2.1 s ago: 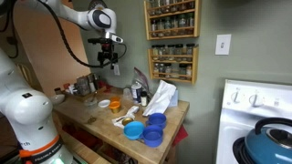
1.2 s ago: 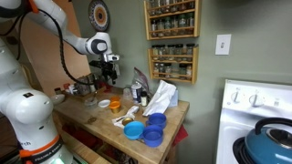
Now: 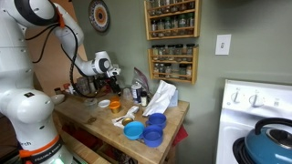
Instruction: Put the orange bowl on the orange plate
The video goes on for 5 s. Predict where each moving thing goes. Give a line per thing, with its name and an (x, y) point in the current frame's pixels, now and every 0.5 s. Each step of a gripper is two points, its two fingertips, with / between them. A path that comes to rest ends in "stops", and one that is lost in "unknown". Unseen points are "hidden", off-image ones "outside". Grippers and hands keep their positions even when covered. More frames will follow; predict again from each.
small orange bowl: (115, 99) (115, 99) (115, 99) (113, 97) (112, 93) (110, 90) (104, 87) (106, 88) (109, 91) (108, 93) (111, 96)
gripper: (120, 96)/(115, 93) (119, 100)/(115, 97) (118, 102)/(115, 99) (117, 101)/(116, 100) (116, 99)/(116, 99) (115, 92)/(115, 92) (109, 89)/(109, 89) (111, 89)/(111, 89) (114, 92)/(114, 92) (113, 94)/(113, 94) (117, 97)/(117, 97)

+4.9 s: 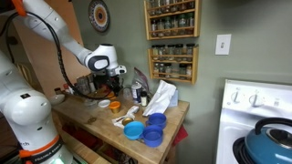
small orange bowl: (111, 96) (112, 99) (112, 100) (111, 102) (112, 102) (112, 103) (114, 103) stops
gripper: (117, 96)/(116, 96) (117, 99)/(117, 99) (117, 100)/(117, 99) (116, 102)/(116, 102) (117, 103)/(116, 103) (118, 103)/(118, 103) (120, 104)/(115, 102) (123, 102)/(113, 100) (120, 105)/(111, 101) (115, 105)/(107, 99) (114, 105)/(106, 99)

